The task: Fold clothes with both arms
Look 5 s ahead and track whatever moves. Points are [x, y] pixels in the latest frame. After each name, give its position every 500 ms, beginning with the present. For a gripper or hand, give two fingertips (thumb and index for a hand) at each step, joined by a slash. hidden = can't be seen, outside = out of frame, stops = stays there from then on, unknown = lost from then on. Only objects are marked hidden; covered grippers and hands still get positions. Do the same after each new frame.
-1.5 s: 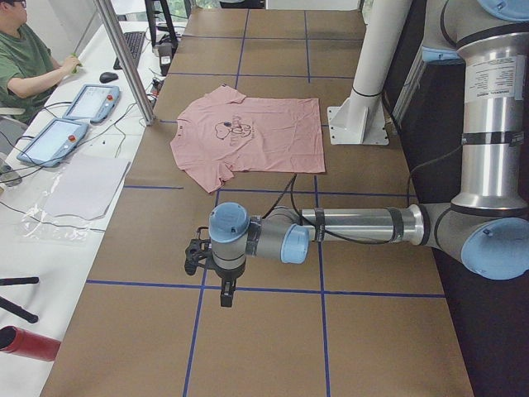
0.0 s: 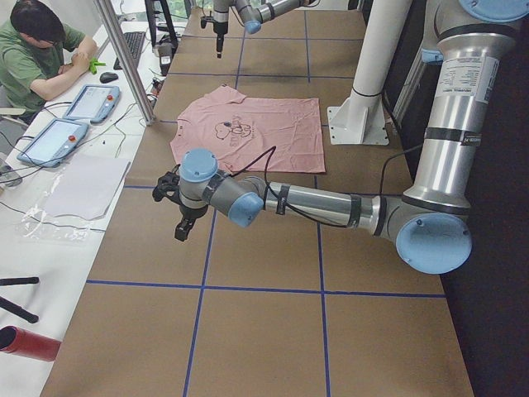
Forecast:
robot's left gripper: [184, 237]/[199, 214] [180, 240]/[194, 217] [180, 240]/[194, 217] [180, 240]/[194, 217] [180, 240]/[194, 218] [180, 242]/[194, 219] [181, 244]/[195, 221] [181, 246]/[195, 223] [181, 246]/[195, 223] [177, 237]/[190, 214] [186, 207]/[191, 186]
robot's right gripper: [220, 59]/[221, 52] [221, 81]/[222, 73] [223, 88]/[224, 79] [223, 89]/[224, 81] [223, 89]/[224, 85] [222, 87]/[222, 87] [225, 89]/[225, 89] [215, 105]/[215, 105] [212, 111]/[212, 109] [212, 114]/[212, 105] [221, 103]/[221, 92]

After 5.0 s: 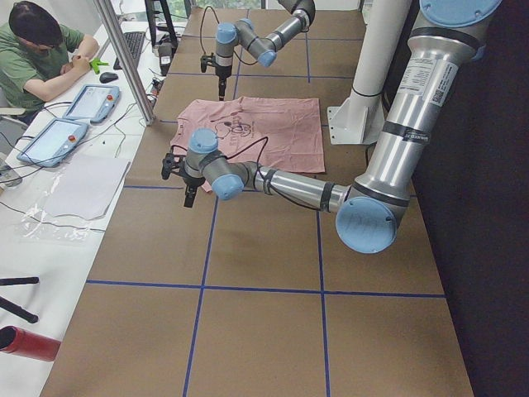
robot's left gripper: [187, 206]/[192, 185] [202, 193]/[202, 175] [206, 197]/[206, 180] [208, 198]/[208, 182] [208, 195]/[208, 186] [210, 175]/[210, 175] [214, 143]/[214, 142] [209, 140]/[209, 140] [210, 137]/[208, 130] [228, 141]/[226, 124] [245, 148]/[245, 130]
robot's right gripper: [221, 102]/[222, 90] [229, 73]/[230, 62] [230, 68]/[232, 58] [231, 68]/[232, 58] [230, 68]/[232, 58] [230, 68]/[232, 58] [231, 68]/[232, 57] [231, 68]/[232, 58] [232, 70]/[233, 61] [248, 73]/[249, 64] [284, 90]/[286, 81]

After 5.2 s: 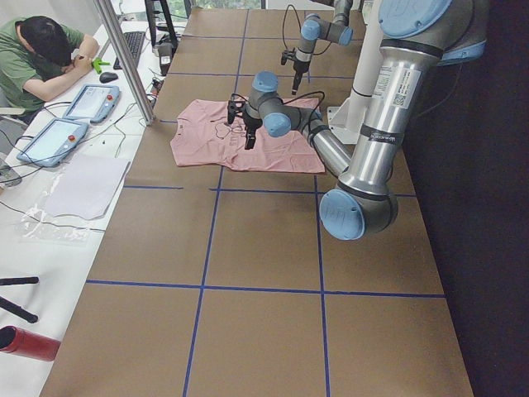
hand on the right: [69, 60]/[64, 67] [72, 59]/[67, 66] [75, 58]/[71, 65] [77, 58]/[73, 65] [78, 58]/[74, 65] [78, 58]/[75, 65] [78, 58]/[75, 65] [79, 58]/[75, 65] [79, 58]/[75, 65] [77, 58]/[73, 65] [73, 59]/[67, 65]
robot's left gripper: [247, 149]/[247, 131] [247, 150]/[248, 132] [247, 150]/[248, 132] [247, 151]/[248, 133] [247, 152]/[248, 134] [257, 155]/[255, 137] [298, 169]/[289, 154] [322, 172]/[311, 158] [326, 172]/[316, 159] [325, 170]/[319, 162] [322, 161]/[322, 161]
robot's right gripper: [295, 95]/[297, 86] [313, 102]/[315, 91] [317, 104]/[319, 94] [315, 103]/[316, 96] [315, 100]/[315, 100] [313, 99]/[313, 99] [309, 96]/[309, 96] stops

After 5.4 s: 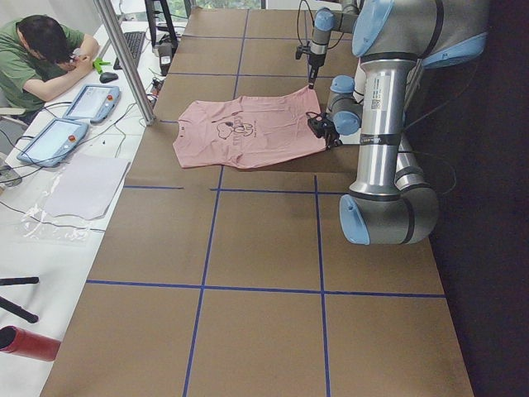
pink printed T-shirt: [250, 130] [255, 130] [260, 130] [265, 130] [261, 131] [256, 132] [251, 133] stops
robot's left gripper: [328, 149]/[327, 149] [348, 127]/[348, 126] [342, 122]/[342, 121] [304, 130]/[304, 130] [254, 137]/[254, 137] [228, 159]/[228, 159] [225, 166]/[225, 166] [224, 161]/[224, 161] [222, 164]/[221, 157] [225, 158]/[223, 142] [228, 148]/[226, 131]
robot's right gripper: [311, 89]/[311, 89] [332, 72]/[332, 72] [326, 68]/[326, 68] [276, 70]/[276, 70] [244, 84]/[244, 84] [226, 91]/[226, 91] [217, 91]/[218, 91] [216, 92]/[216, 91] [218, 94]/[219, 90] [238, 89]/[240, 81] [267, 98]/[270, 88]

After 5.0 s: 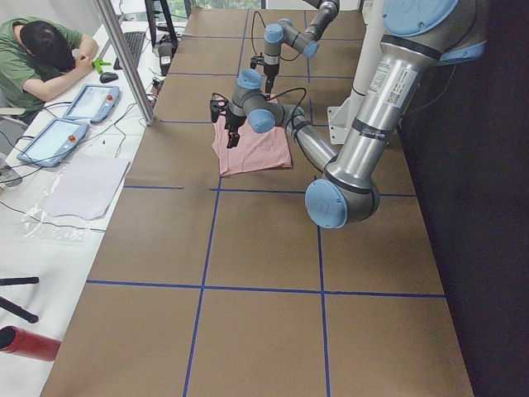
pink printed T-shirt: [251, 136] [251, 136] [251, 136] [251, 136] [261, 127] [271, 117] [278, 112] stops
robot's left gripper: [228, 148]/[226, 131] [229, 144]/[227, 126] [230, 143]/[227, 126] [230, 143]/[227, 125] [230, 142]/[228, 124] [231, 141]/[229, 123] [233, 140]/[230, 123] [256, 141]/[250, 124] [297, 146]/[286, 133] [308, 149]/[297, 138] [305, 147]/[300, 142]
robot's right gripper: [268, 98]/[271, 89] [271, 101]/[274, 91] [271, 102]/[274, 92] [272, 98]/[273, 97] [277, 93]/[277, 93] [301, 84]/[301, 84] [324, 82]/[324, 82] [320, 84]/[320, 77] [297, 78]/[300, 70] [292, 76]/[295, 69] [291, 76]/[294, 69]

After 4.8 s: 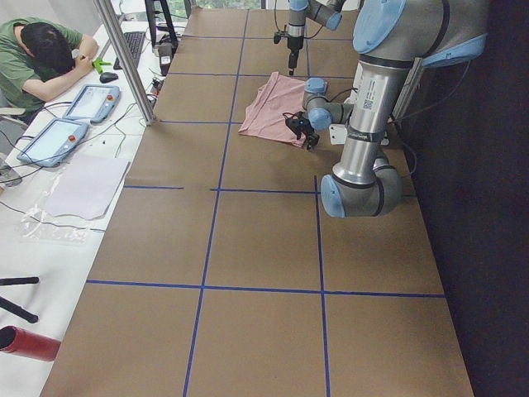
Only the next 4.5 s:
pink printed T-shirt: [283, 110] [281, 111] [278, 112] [272, 119] [263, 123] [255, 127] stops
robot's left gripper: [308, 149]/[299, 139] [302, 144]/[301, 144] [287, 145]/[286, 145] [254, 153]/[254, 153] [219, 146]/[219, 146] [205, 138]/[205, 138] [204, 143]/[202, 134] [232, 143]/[226, 127] [293, 146]/[281, 134] [318, 150]/[304, 140]

